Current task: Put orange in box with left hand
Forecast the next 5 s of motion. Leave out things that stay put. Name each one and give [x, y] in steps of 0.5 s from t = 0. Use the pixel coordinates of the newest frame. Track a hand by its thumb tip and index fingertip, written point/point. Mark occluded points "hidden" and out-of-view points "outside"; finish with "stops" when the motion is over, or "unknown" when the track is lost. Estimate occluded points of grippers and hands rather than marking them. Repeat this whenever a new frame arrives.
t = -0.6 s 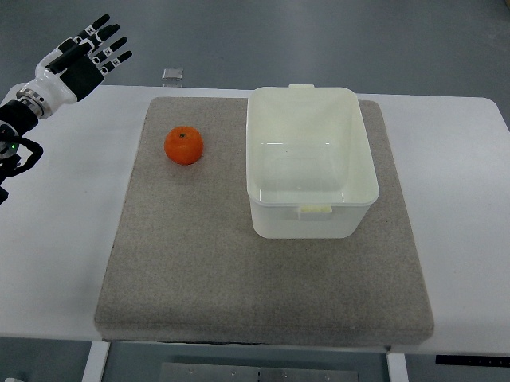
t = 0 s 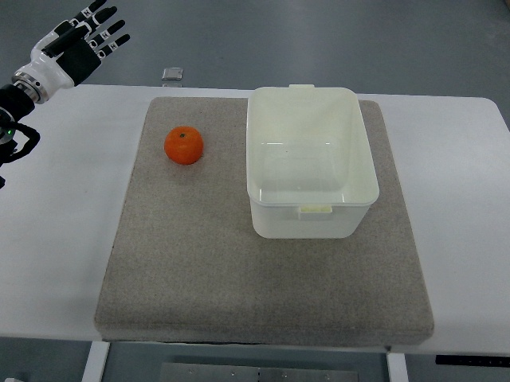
orange: [184, 146] [184, 146] [184, 146] [184, 146] [184, 146] [184, 146] [181, 139] [182, 96] [230, 79] [291, 123] [308, 144]
left robot hand: [116, 9]/[105, 0] [130, 52]/[131, 27] [145, 95]/[156, 55] [160, 139]/[182, 82] [169, 160]/[199, 108] [174, 170]/[206, 127] [174, 159]/[200, 127] [176, 119]/[202, 83] [220, 105]/[256, 65] [275, 146]/[321, 115] [292, 165]/[335, 137]

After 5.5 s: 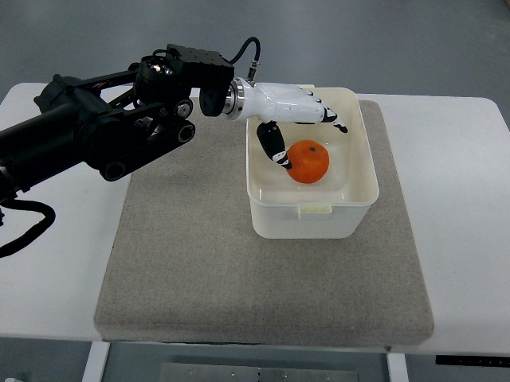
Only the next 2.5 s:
orange: [307, 162] [271, 191] [269, 183] [270, 184] [269, 189] [269, 188]
left robot hand: [290, 167]/[347, 132] [315, 94]/[350, 5] [241, 38]/[221, 0] [173, 50]/[167, 22] [133, 46]/[139, 30] [132, 44]/[138, 28]

